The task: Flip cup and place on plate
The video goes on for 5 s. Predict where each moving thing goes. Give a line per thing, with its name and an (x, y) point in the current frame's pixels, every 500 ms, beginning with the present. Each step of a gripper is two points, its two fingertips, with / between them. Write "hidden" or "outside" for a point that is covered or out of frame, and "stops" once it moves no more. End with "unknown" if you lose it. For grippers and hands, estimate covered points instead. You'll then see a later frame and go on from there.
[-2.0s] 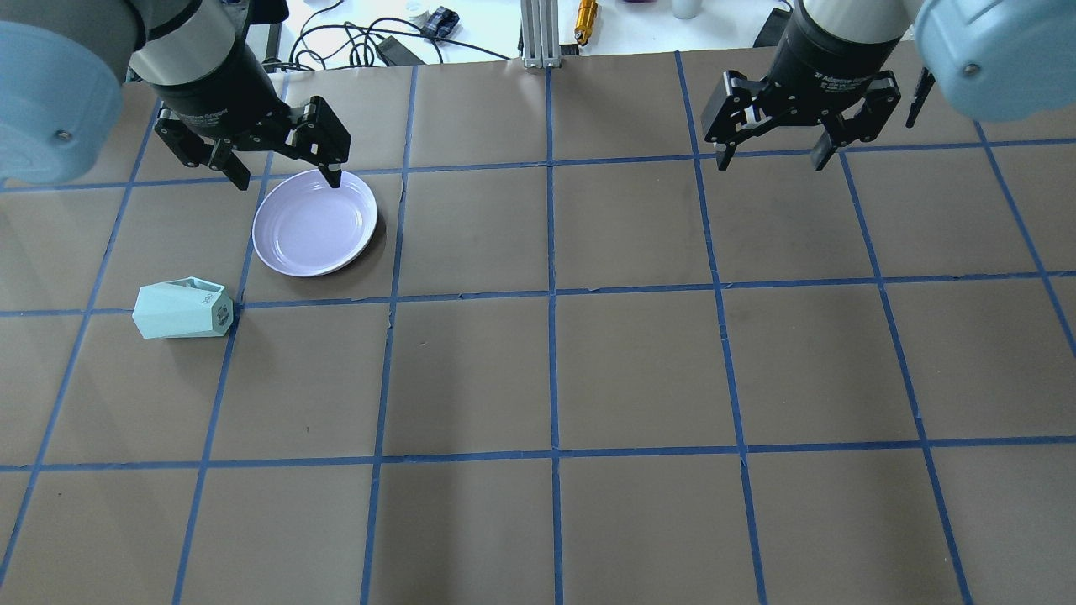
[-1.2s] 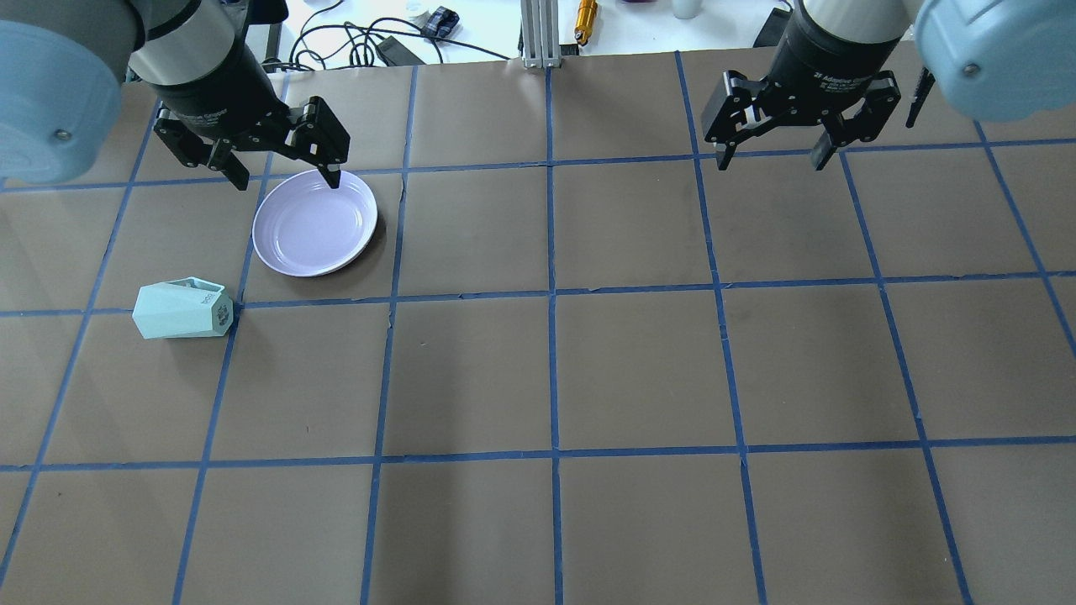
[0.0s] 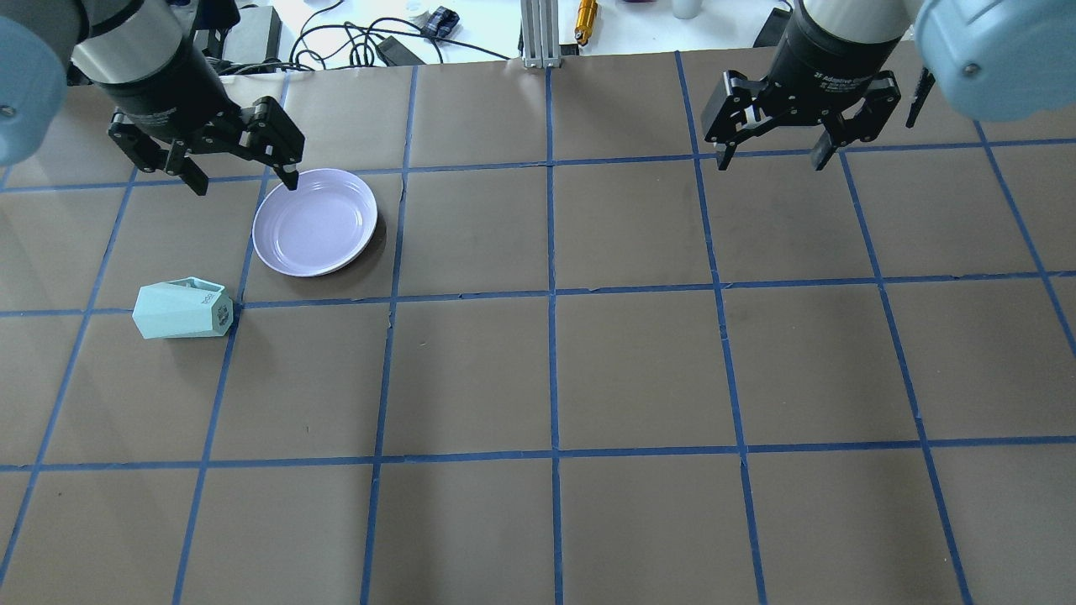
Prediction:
robot's left gripper: (209, 190)/(292, 185) (120, 220)/(193, 217) (80, 245)/(137, 240) (77, 268)/(120, 254) (85, 287)/(115, 270) (116, 298)/(136, 280) (142, 311)/(154, 290) (140, 315)/(142, 294) (148, 318)/(144, 298) (163, 314)/(161, 304) (166, 310)/(165, 308)

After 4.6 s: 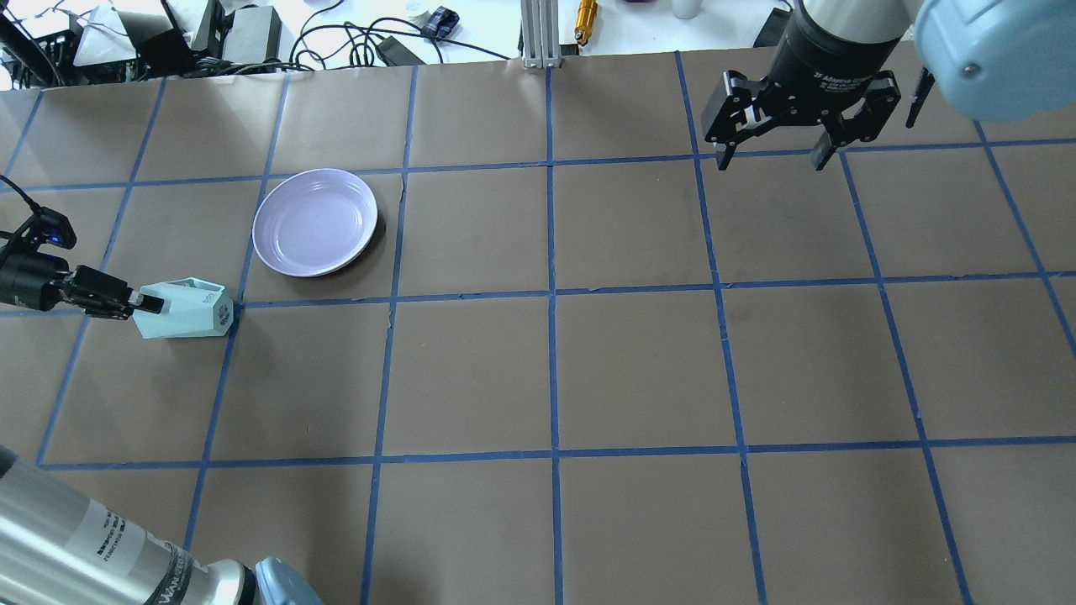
mint green faceted cup: (183, 309) (178, 303) (173, 296) (165, 287) (156, 276) (162, 261) (195, 234) (228, 209) (260, 199) (290, 194) (298, 200)
robot's left gripper: (165, 313)/(163, 306) (165, 309)/(165, 307) (162, 296)/(161, 294) (154, 280)/(154, 278) (138, 273)/(140, 272) (159, 255)/(162, 254) (200, 229)/(205, 229) (246, 201)/(251, 201) (281, 199)/(287, 201) (305, 195)/(309, 198) (311, 204)/(316, 207)

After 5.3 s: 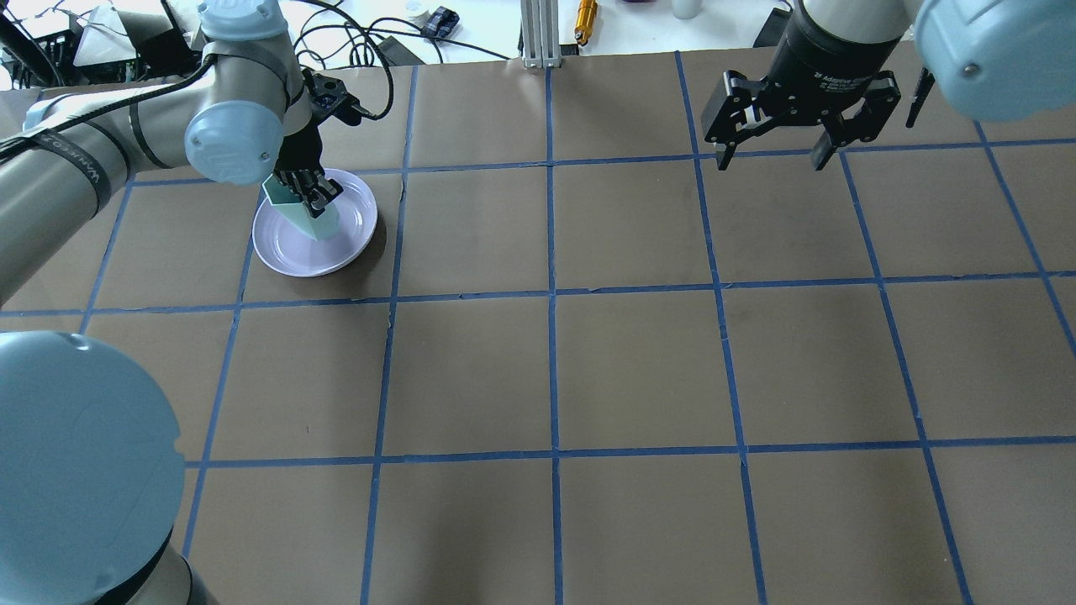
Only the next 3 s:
robot's left gripper: (313, 209)/(317, 212) (307, 208)/(324, 221) (282, 180)/(328, 212) (251, 166)/(311, 194) (216, 175)/(298, 184) (208, 194)/(297, 190) (216, 212)/(306, 206)

